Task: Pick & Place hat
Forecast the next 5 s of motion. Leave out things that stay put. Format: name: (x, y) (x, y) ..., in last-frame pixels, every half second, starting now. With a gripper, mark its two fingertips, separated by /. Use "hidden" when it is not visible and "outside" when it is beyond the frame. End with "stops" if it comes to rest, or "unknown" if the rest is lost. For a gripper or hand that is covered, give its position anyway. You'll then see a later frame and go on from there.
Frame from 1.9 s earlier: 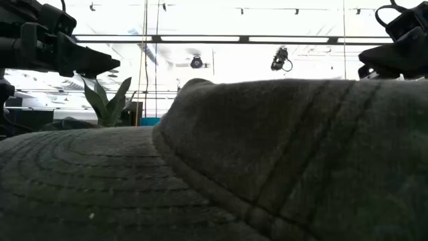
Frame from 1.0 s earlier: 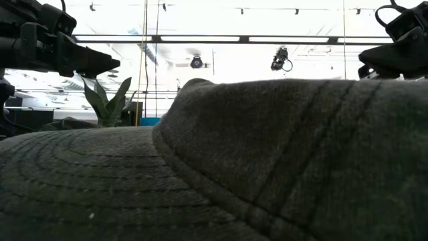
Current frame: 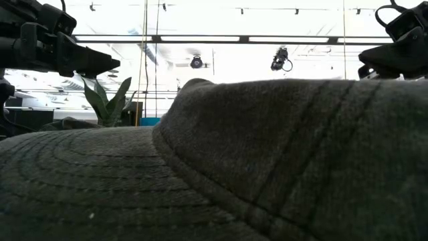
right gripper: (359, 57)/(359, 72) (359, 57)/(359, 72) (359, 57)/(359, 72) (359, 57)/(359, 72) (359, 57)/(359, 72) (359, 57)/(359, 72) (359, 57)/(359, 72) (359, 57)/(359, 72) (359, 57)/(359, 71) (362, 51)/(362, 61) (376, 26)/(375, 35)

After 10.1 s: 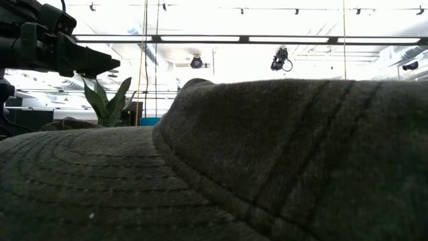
right gripper: outside outside outside outside outside outside outside (306, 25)/(304, 27) (309, 68)/(308, 70) (323, 105)/(318, 105) (336, 136)/(328, 135)

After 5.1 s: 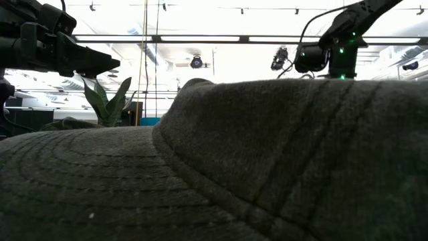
dark gray baseball cap: hidden hidden hidden (270, 79) (252, 69) (234, 93) hidden hidden hidden hidden hidden
right gripper: (339, 142)/(330, 141) (337, 144)/(331, 143) (335, 146)/(332, 146) (301, 94)/(298, 94) (265, 59)/(262, 59) (249, 84)/(246, 84) (244, 126)/(239, 125) (243, 123)/(230, 123) (238, 117)/(223, 117) (230, 126)/(219, 126) (244, 148)/(233, 147)

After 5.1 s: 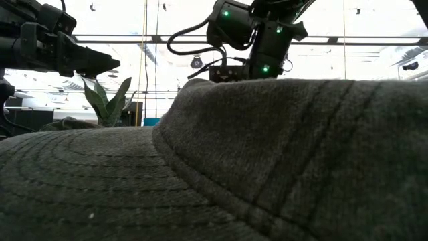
dark gray baseball cap: (247, 167) (247, 167) (247, 167) (247, 167) (246, 150) (241, 98) (236, 46) (231, 40) (227, 72) (241, 90) (254, 108)
right gripper: (246, 151)/(235, 151) (233, 99)/(221, 99) (228, 73)/(204, 67) (229, 81)/(193, 68) (231, 83)/(192, 68) (231, 49)/(204, 40) (231, 16)/(215, 13) (229, 20)/(220, 20) (226, 57)/(219, 57) (229, 82)/(220, 81) (232, 107)/(221, 106)

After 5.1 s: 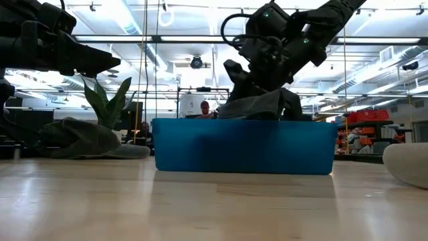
dark gray baseball cap: (257, 113) (255, 114) (253, 114) (252, 123) (252, 125) (253, 122) stops
right gripper: (233, 114)/(221, 112) (238, 91)/(232, 91) (248, 80)/(245, 78) (259, 110)/(256, 108) (263, 120)/(260, 119) (279, 104)/(272, 89) (337, 89)/(327, 65) (388, 73)/(385, 68) (396, 70)/(394, 66) (386, 72)/(384, 68) (381, 73)/(379, 69)

